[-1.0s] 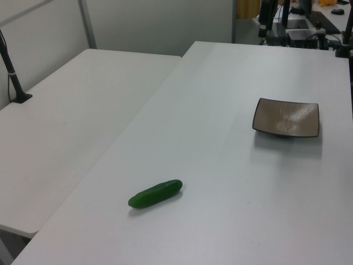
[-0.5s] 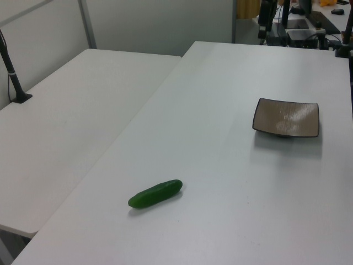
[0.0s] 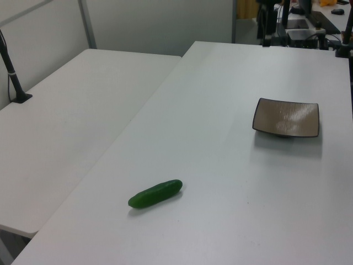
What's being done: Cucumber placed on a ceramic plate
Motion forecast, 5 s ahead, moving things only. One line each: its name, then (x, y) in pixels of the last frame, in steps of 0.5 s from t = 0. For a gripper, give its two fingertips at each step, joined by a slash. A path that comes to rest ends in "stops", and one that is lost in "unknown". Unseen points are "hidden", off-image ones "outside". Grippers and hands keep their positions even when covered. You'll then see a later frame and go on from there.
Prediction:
green cucumber: (156, 194) (156, 194) (156, 194) (156, 194) (156, 194) (156, 194) (156, 194) (154, 190) (160, 136) (202, 80) (254, 70)
gripper: (261, 39)/(266, 47) (233, 65)/(241, 75) (194, 99)/(200, 112) (170, 139)/(175, 156) (162, 167)/(168, 187) (160, 181)/(164, 202) (159, 189)/(161, 200) (158, 187)/(160, 197) (161, 136)/(161, 145) (207, 80)/(205, 86) (265, 64)/(264, 70)

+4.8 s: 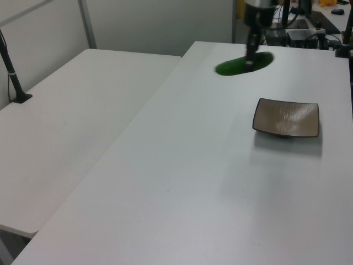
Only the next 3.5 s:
green cucumber: (244, 64) (272, 82) (278, 102) (284, 111) (287, 116) (290, 121) stops
gripper: (249, 64)/(248, 70) (284, 78)/(283, 85) (283, 101)/(281, 107) (289, 110)/(288, 116) (296, 110)/(293, 119) (293, 85)/(289, 99) (286, 26)/(280, 38) (285, 24)/(280, 35)

